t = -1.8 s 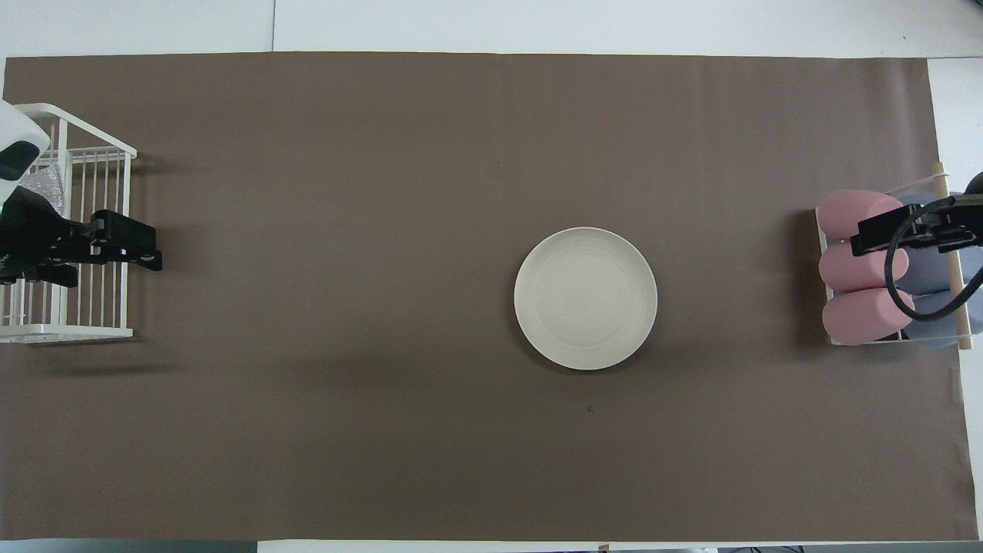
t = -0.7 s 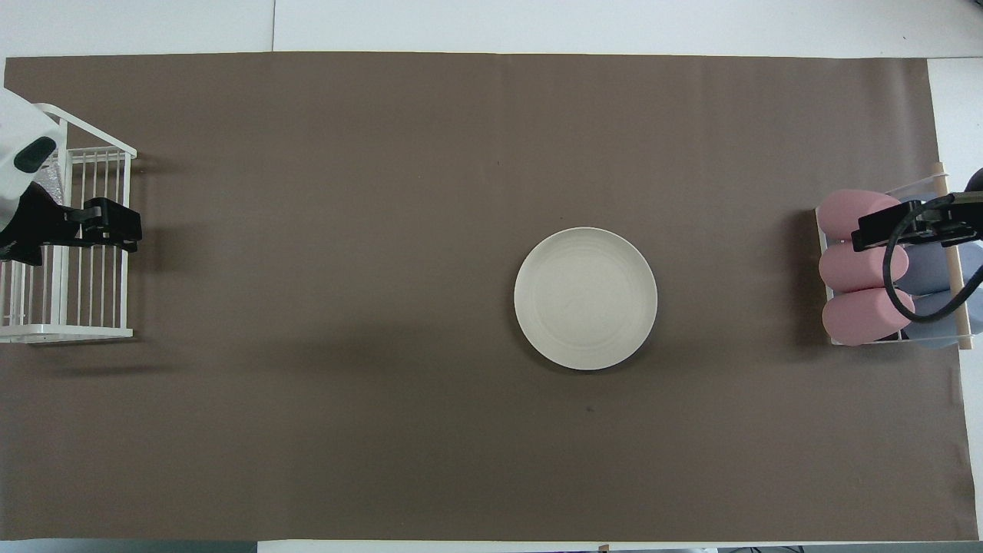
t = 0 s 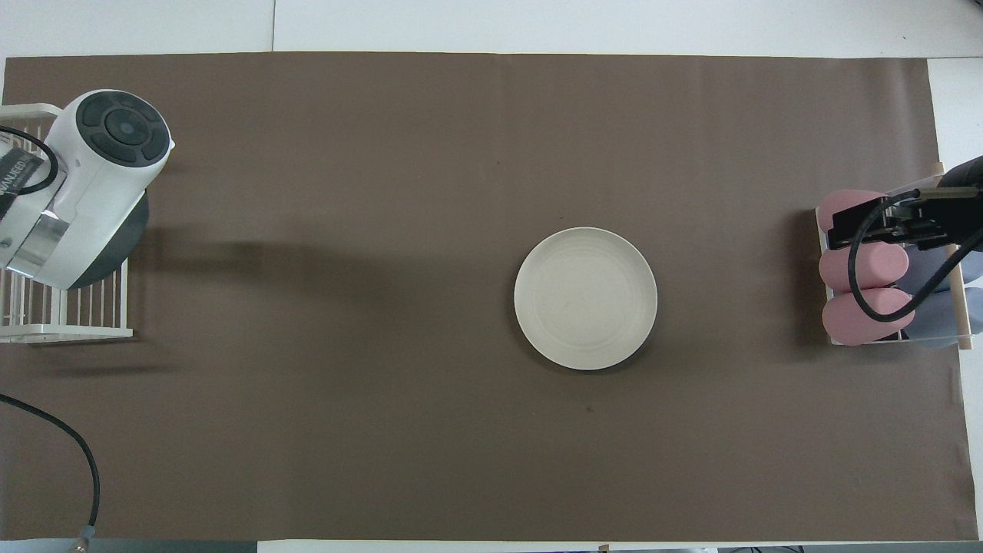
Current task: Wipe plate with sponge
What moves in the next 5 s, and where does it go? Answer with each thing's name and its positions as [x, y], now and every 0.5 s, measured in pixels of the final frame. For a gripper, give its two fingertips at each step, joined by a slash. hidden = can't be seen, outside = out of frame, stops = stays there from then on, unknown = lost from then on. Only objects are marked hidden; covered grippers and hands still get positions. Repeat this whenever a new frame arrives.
silver mesh sponge: hidden hidden hidden hidden hidden [198, 220] [335, 233] [406, 283] [435, 302] [455, 315] [455, 315]
robot's left gripper: [100, 203]/[15, 197] [71, 199]/outside [43, 193]/[27, 192] [40, 190]/[37, 189] [80, 189]/[77, 190] [222, 186]/[220, 188] [318, 216]/[317, 218] [403, 274]/[403, 276] [418, 294]/[418, 295] [425, 298]/[425, 299] [425, 298]/[425, 300]
robot's right gripper: [920, 238]/[836, 239] [914, 239]/[830, 239] [908, 239]/[823, 239] [898, 240]/[812, 235] [888, 233]/[799, 218] [835, 263]/[755, 216] [806, 285]/[737, 227] [678, 306]/[632, 231] [571, 350]/[534, 275] [521, 365]/[489, 289] [486, 352]/[463, 275]

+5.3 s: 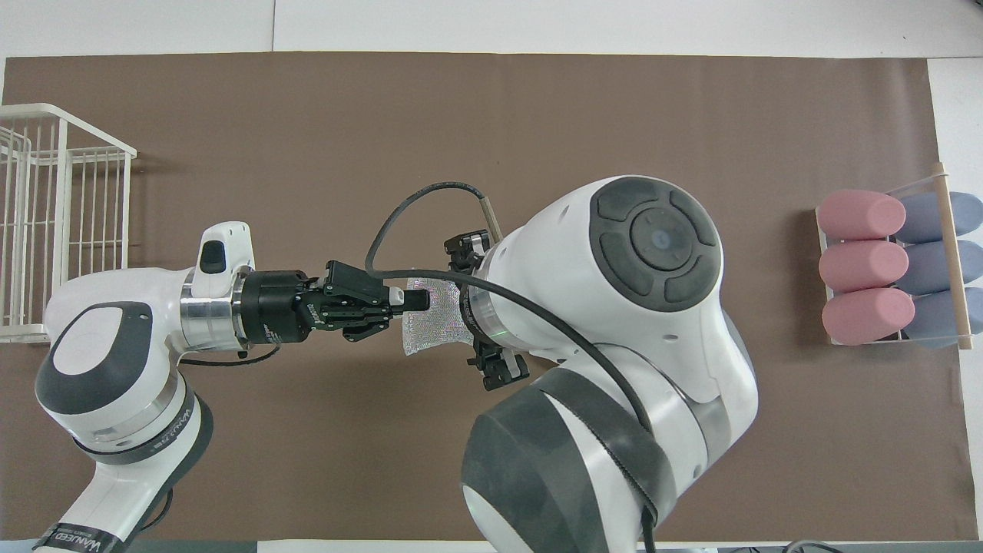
silver mesh sponge: [455, 315] [451, 317] [454, 321] [488, 320] [537, 316] [549, 318] [563, 315] [590, 306] [566, 313] [557, 315] [576, 307]
robot's left gripper: [425, 298]/[425, 300] [428, 303]/[429, 304] [424, 295]/[426, 312] [408, 290]/[409, 327] [382, 322]/[358, 344] [330, 336]/[292, 345] [312, 322]/[272, 332] [309, 318]/[269, 330] [307, 310]/[266, 322] stops
robot's right gripper: [473, 361]/[451, 289] [459, 326]/[455, 313] [458, 327]/[455, 319] [511, 316]/[508, 309] [555, 315]/[552, 309] [556, 316]/[552, 311] [568, 315]/[564, 310] [602, 298]/[598, 294] [570, 313]/[566, 308] [560, 315]/[556, 310] [614, 287]/[610, 283]

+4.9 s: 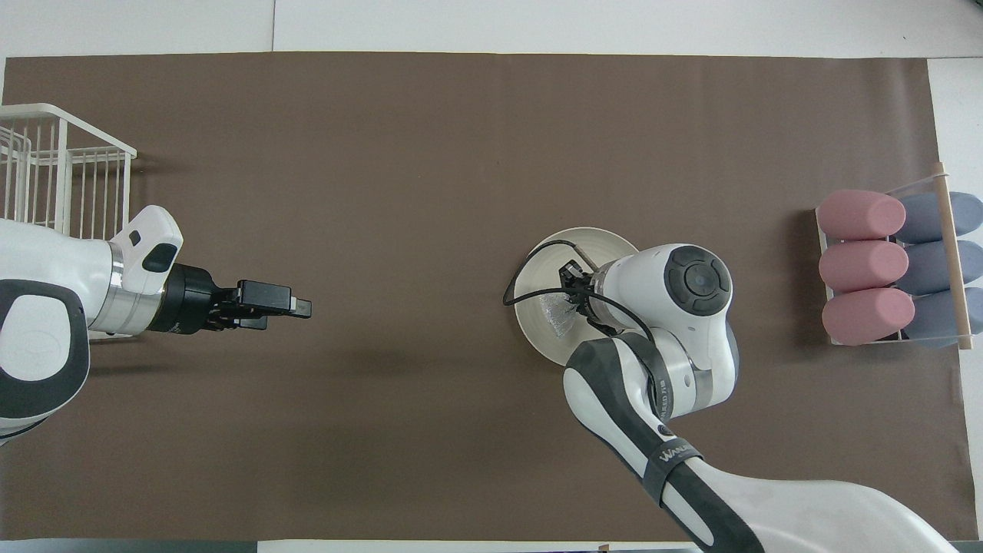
silver mesh sponge: [571, 309] [599, 299] [554, 316] [535, 314] [506, 300] [498, 333] [475, 356] [459, 355] [450, 363] stops
robot's left gripper: [306, 309]/[265, 321] [306, 309]/[265, 321] [306, 308]/[265, 320] [307, 307]/[265, 318] [337, 309]/[313, 317] [383, 301]/[379, 317] [392, 308]/[393, 332] [426, 322]/[418, 351] [430, 323]/[422, 350] [390, 322]/[386, 349] [404, 332]/[399, 355]
robot's right gripper: [611, 288]/[607, 284] [597, 295]/[593, 290] [560, 314]/[557, 309] [530, 308]/[527, 303] [518, 301]/[514, 294] [530, 322]/[525, 313] [499, 346]/[494, 338] [468, 354]/[463, 346] stops

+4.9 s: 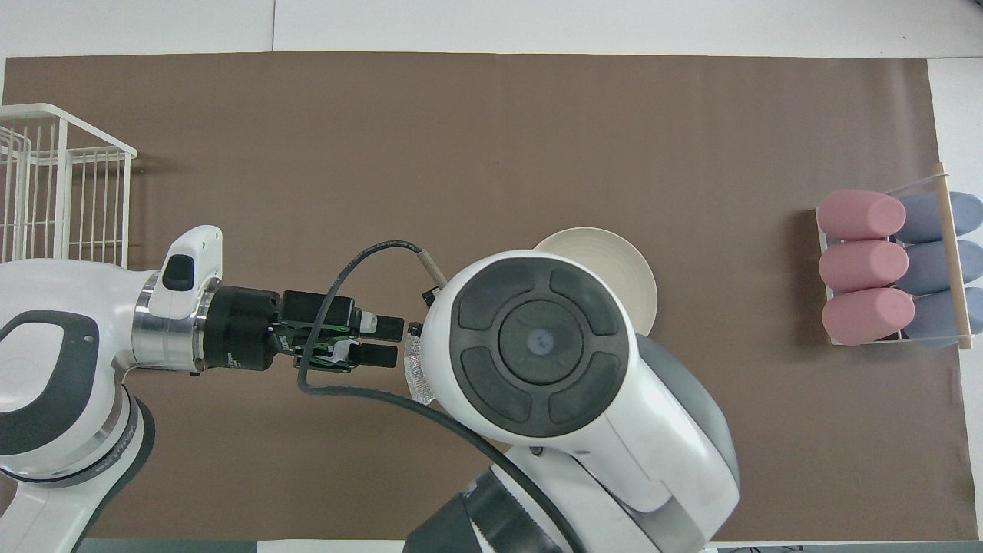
silver mesh sponge: [450, 363] [450, 363] [450, 363] [450, 360] [450, 353] [428, 345] [364, 327] [271, 323] hidden [23, 212] [37, 223]
robot's left gripper: [400, 328]/[394, 355] [419, 340]/[414, 354] [420, 347]/[420, 348] [419, 346]/[418, 347] [416, 344]/[416, 344] [391, 331]/[391, 332] [314, 305]/[312, 306] [226, 303]/[224, 304] [131, 266]/[128, 266] [55, 209]/[52, 208] [36, 204]/[34, 203]
robot's right gripper: [466, 357]/[461, 349] [466, 357]/[461, 349] [466, 357]/[461, 349] [468, 359]/[460, 344] [500, 375]/[452, 316] [618, 326]/[545, 285] [826, 259]/[745, 242] [856, 258]/[774, 251] [879, 256]/[797, 251] [909, 254]/[827, 253] [911, 258]/[829, 257]

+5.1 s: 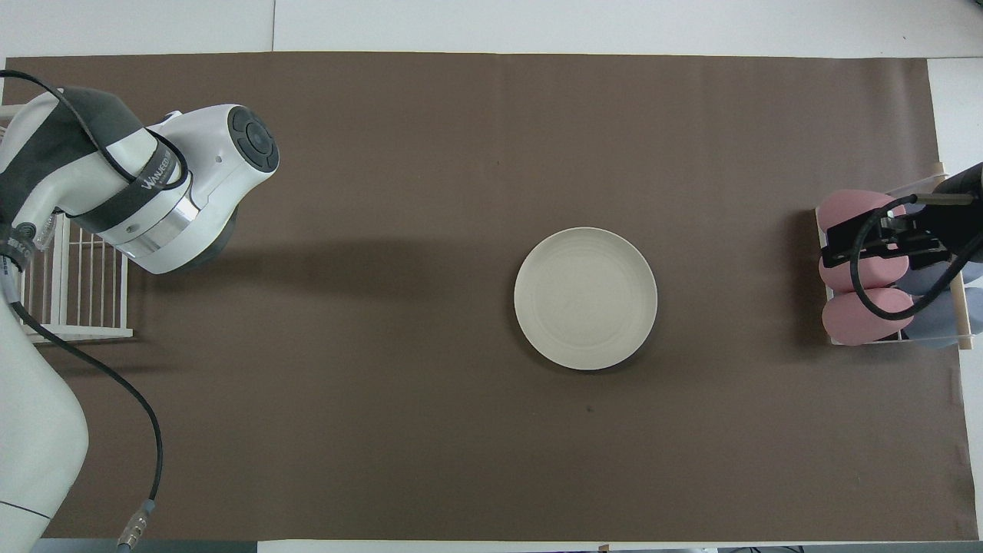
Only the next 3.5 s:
robot's left gripper: [43, 206]/[41, 206] [56, 209]/[54, 209] [79, 208]/[36, 207] [111, 206]/[32, 208] [121, 190]/[33, 209] [105, 222]/[16, 242] [144, 246]/[59, 264] [144, 246]/[60, 266]
robot's right gripper: [911, 258]/[828, 257] [926, 256]/[843, 252] [926, 255]/[843, 252] [942, 248]/[853, 248] [941, 241]/[853, 241] [937, 241]/[849, 241] [936, 240]/[848, 241] [928, 239]/[839, 242]

